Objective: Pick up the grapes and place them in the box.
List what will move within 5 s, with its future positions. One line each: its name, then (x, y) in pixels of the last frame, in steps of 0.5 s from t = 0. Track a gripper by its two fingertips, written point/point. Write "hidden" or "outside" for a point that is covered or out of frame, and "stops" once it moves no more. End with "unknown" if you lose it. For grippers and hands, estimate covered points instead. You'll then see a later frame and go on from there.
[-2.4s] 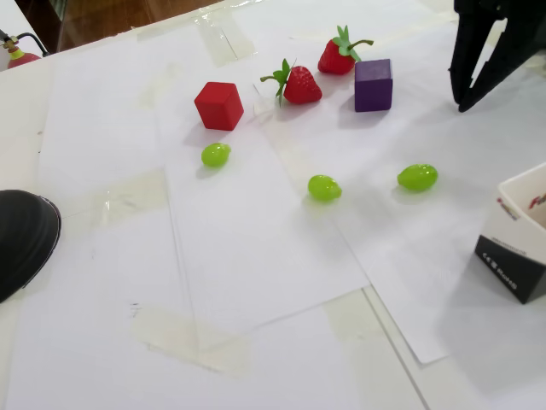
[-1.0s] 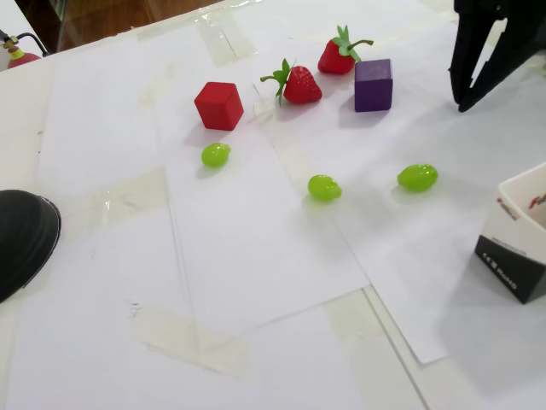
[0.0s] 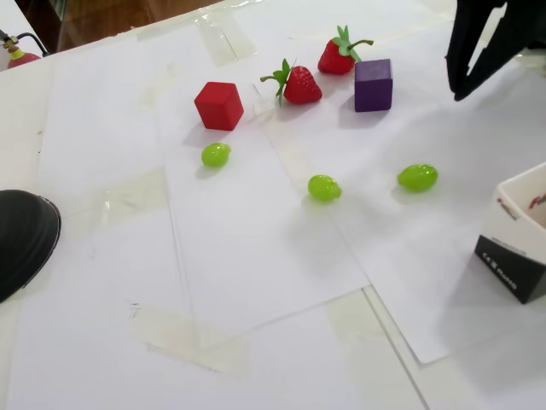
green grape: (418, 178) (418, 178) (418, 178) (418, 178) (418, 178) (417, 177) (423, 184) (467, 122) (493, 84) hidden hidden
black gripper: (454, 91)/(457, 99) (436, 114)/(447, 126) (417, 136)/(437, 154) (399, 158)/(427, 181) (392, 167)/(421, 193) (401, 167)/(425, 192) (413, 179)/(427, 201) (450, 124)/(474, 141) (472, 91)/(502, 106) outside (478, 174)/(534, 206)

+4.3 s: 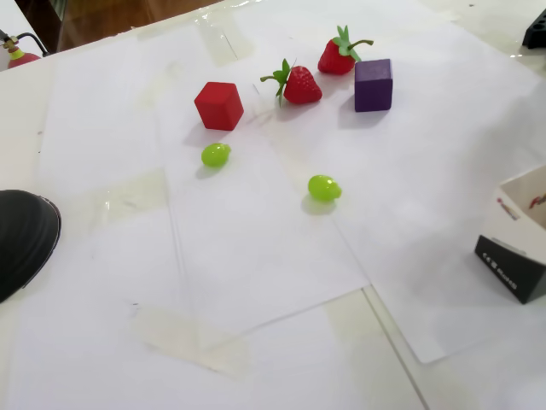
green grape: (324, 188) (324, 188) (324, 188) (324, 188) (324, 188) (324, 188) (319, 198) (317, 201) (317, 202) (318, 208) (340, 200)
black gripper: outside (499, 190)/(544, 222) (414, 127)/(497, 158) (326, 155)/(372, 181) (310, 170)/(345, 198) (312, 175)/(347, 207) (323, 188)/(348, 211) (310, 190)/(338, 218) (296, 191)/(329, 225) (309, 201)/(333, 229) (336, 191)/(352, 213)

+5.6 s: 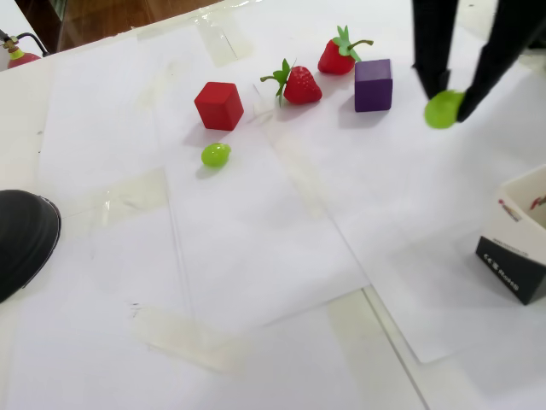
green grape: (216, 155) (216, 155) (216, 155) (216, 155) (216, 155) (216, 155) (216, 155) (215, 155) (216, 157) (219, 160) (251, 107)
black gripper: (436, 101)/(461, 120) outside outside outside (362, 59)/(425, 80) (231, 88)/(275, 120) (201, 130)/(237, 162) (196, 138)/(224, 167) (198, 148)/(219, 174) (209, 158)/(221, 177) (236, 109)/(257, 127)

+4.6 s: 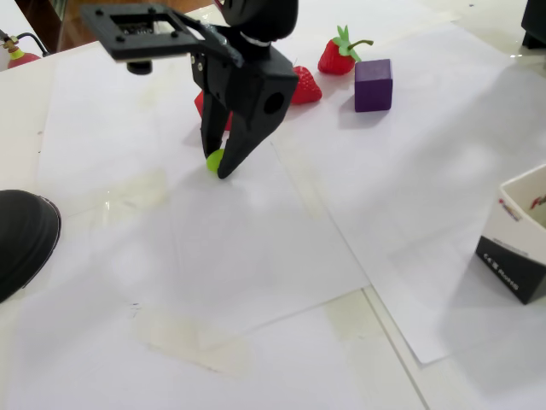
green grape: (220, 161) (258, 93) hidden hidden (544, 217) hidden hidden hidden hidden hidden hidden
black gripper: (210, 159)/(222, 177) (243, 97)/(265, 114) outside outside (508, 177)/(544, 209) outside outside (455, 76)/(458, 84) (441, 90)/(443, 98) stops

